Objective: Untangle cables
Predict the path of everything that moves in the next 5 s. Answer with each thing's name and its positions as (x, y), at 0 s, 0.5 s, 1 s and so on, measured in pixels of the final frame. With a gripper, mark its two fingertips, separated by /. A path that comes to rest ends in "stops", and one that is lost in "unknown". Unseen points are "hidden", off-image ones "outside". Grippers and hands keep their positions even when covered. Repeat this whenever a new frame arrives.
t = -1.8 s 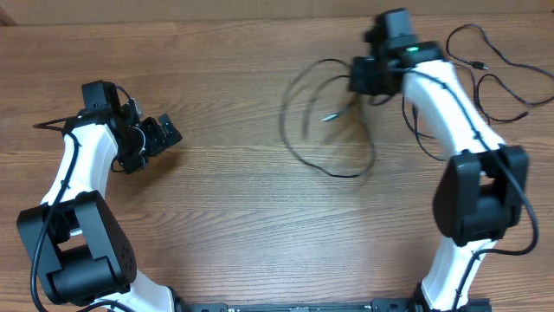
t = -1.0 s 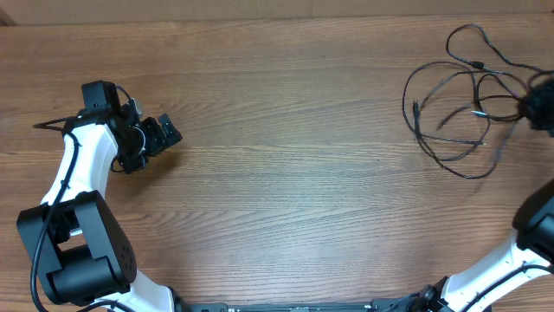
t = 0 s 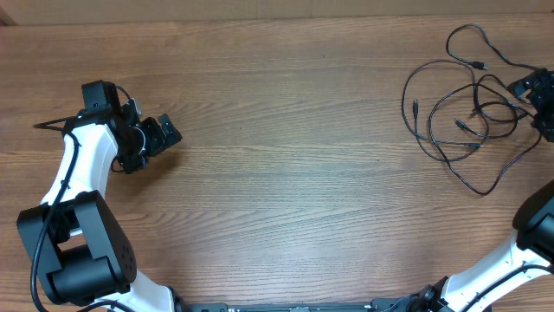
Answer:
robot's right gripper: (512, 88)/(535, 119) (512, 88)/(535, 120) (512, 88)/(535, 120) (512, 88)/(535, 120) (512, 88)/(535, 120) (512, 88)/(535, 120) (512, 88)/(535, 120) (512, 88)/(535, 120) (542, 63)/outside (503, 29)/(540, 56) (421, 27)/(465, 37)

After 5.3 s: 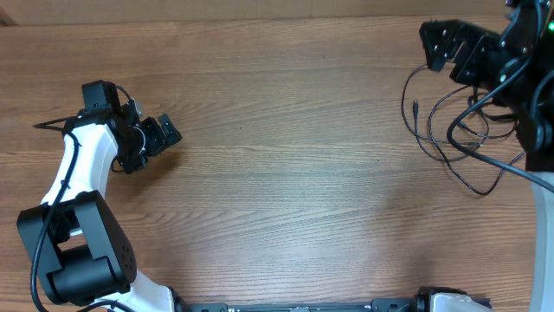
robot's right gripper: (422, 36)/(467, 46) (402, 102)/(442, 113) (389, 148)/(427, 160) (401, 135)/(442, 142) (397, 125)/(439, 121) (390, 156)/(437, 143) (391, 175)/(437, 166) (397, 177)/(444, 170) stops

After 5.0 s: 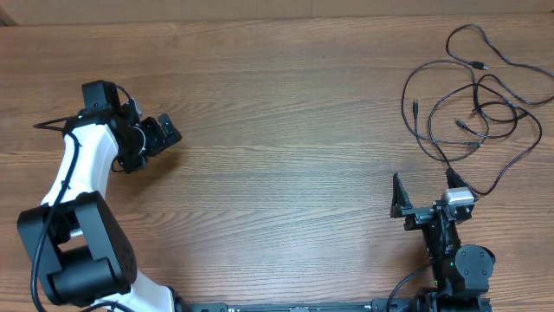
robot's left gripper: (148, 158)/(180, 137) (137, 122)/(180, 108) (162, 142)/(202, 133) (179, 161)/(218, 158) (175, 176)/(214, 174) (165, 189)/(207, 187) (158, 182)/(204, 185) stops

